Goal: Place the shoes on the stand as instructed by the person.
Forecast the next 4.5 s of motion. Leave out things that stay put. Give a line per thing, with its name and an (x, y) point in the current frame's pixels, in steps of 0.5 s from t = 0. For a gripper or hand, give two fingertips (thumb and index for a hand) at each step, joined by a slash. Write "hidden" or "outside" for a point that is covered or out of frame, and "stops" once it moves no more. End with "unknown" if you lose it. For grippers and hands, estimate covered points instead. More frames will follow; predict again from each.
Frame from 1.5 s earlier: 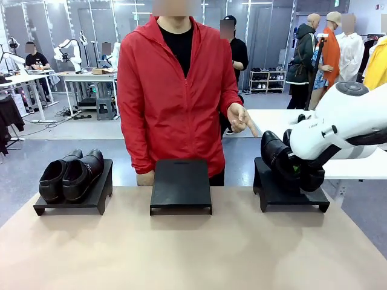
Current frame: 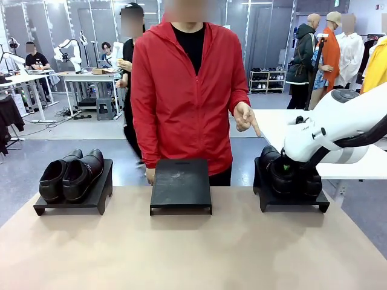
hand on the left: (155, 182)/(152, 185) (158, 181)/(156, 184) (169, 176)/(166, 181) (176, 175)/(173, 179) (169, 176)/(166, 181) (149, 177)/(145, 181) (128, 177)/(124, 181) (141, 179)/(137, 183) (152, 181)/(149, 185) (154, 182)/(151, 185)
hand on the right: (246, 118)/(259, 136) (249, 121)/(263, 139) (250, 123)/(254, 132) (242, 172)/(246, 175) (239, 180)/(246, 183) (223, 178)/(226, 182) (207, 176)/(206, 180) (213, 179)/(214, 182) (218, 180)/(222, 184) (223, 179)/(226, 183)
robot's right gripper: (302, 167)/(283, 167) (303, 165)/(280, 164) (304, 165)/(280, 164) (304, 165)/(280, 164) (297, 160)/(273, 157) (308, 159)/(284, 148) (354, 191)/(347, 167) (364, 217)/(364, 191) (368, 215)/(368, 188) (367, 215)/(367, 188)

